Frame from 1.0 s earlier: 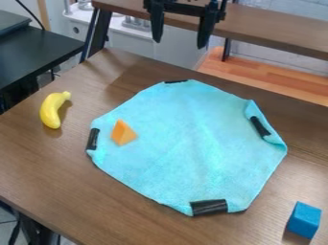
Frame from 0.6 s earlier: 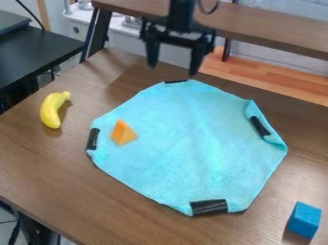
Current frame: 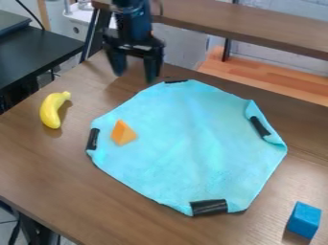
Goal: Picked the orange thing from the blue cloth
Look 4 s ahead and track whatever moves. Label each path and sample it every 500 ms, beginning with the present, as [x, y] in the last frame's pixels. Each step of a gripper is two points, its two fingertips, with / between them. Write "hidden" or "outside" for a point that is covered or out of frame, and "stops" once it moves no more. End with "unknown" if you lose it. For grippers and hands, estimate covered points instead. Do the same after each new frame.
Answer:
orange triangular block: [124, 133] [123, 133] [123, 133] [123, 126] [124, 115] [120, 99] [102, 65] [90, 78] [90, 82]
black robot gripper: [119, 76]/[150, 83] [113, 96]/[137, 113] [109, 111]/[129, 131] [109, 116]/[127, 134] [112, 113]/[128, 127] [111, 105]/[126, 113] [93, 73]/[111, 76] [80, 82]/[101, 84] [76, 75]/[104, 77]

